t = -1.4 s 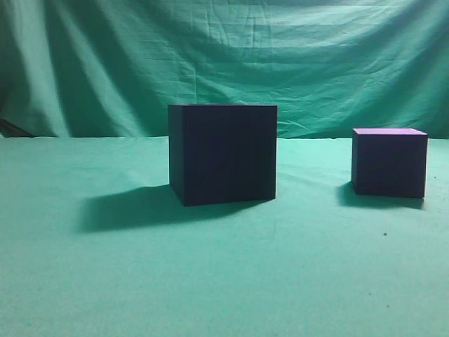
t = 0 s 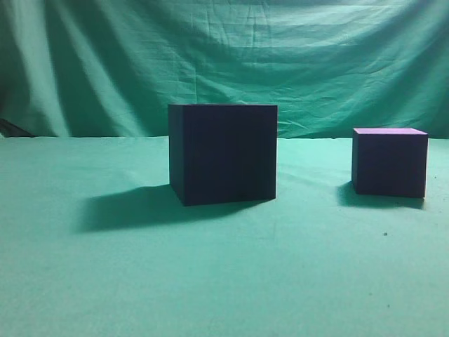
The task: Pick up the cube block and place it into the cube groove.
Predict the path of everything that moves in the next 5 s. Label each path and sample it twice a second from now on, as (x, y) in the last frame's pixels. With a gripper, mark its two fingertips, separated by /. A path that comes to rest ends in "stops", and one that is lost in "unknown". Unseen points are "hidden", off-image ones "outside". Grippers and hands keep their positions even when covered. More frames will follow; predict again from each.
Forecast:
small purple cube: (389, 162) (389, 162) (389, 162) (389, 162) (389, 162) (381, 146) (371, 128) (304, 39) (246, 44) (228, 64) (230, 71)
black robot gripper: outside outside outside outside (350, 109)/(436, 106) (342, 112)/(424, 108) (337, 112)/(407, 106) outside (191, 51)/(258, 46) (193, 53)/(259, 49) (194, 59)/(260, 56)

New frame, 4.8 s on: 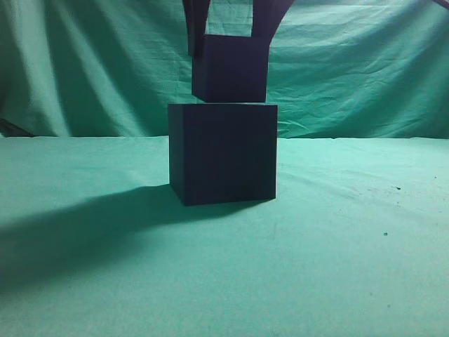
small purple cube: (230, 69) (230, 75) (230, 82) (229, 86) hidden hidden hidden hidden hidden hidden hidden
black robot gripper: (194, 56)/(260, 53) (194, 64)/(261, 60) (193, 72)/(261, 67) (186, 61)/(260, 60) (174, 31)/(257, 40) outside outside outside outside outside outside

